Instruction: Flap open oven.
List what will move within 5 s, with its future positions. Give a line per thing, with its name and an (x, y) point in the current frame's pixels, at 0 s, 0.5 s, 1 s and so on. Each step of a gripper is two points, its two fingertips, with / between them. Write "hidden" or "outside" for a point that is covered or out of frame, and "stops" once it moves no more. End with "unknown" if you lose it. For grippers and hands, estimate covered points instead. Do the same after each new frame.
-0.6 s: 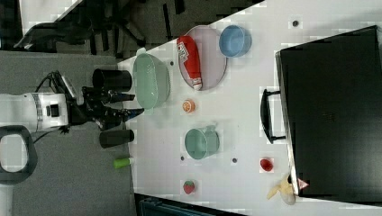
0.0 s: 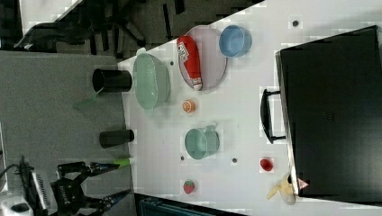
oven door with black handle: (279, 115) (279, 115) (279, 115) (279, 115) (279, 115) (279, 115) (279, 115) (277, 115) (274, 115) (271, 114) (270, 113)
black robot gripper: (121, 165)/(131, 190) (146, 156)/(151, 168) (184, 143)/(186, 148) (228, 130)/(229, 133) (260, 120)/(259, 123) (275, 115)/(274, 118) (277, 116)/(275, 118) (274, 116)/(272, 118) (266, 119)/(264, 121) (262, 123)/(260, 124) (249, 121)/(248, 123)

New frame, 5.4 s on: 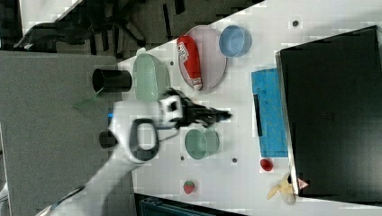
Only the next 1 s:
black robot gripper: (231, 114)/(230, 116) (177, 110)/(179, 117) (139, 121)/(141, 133)

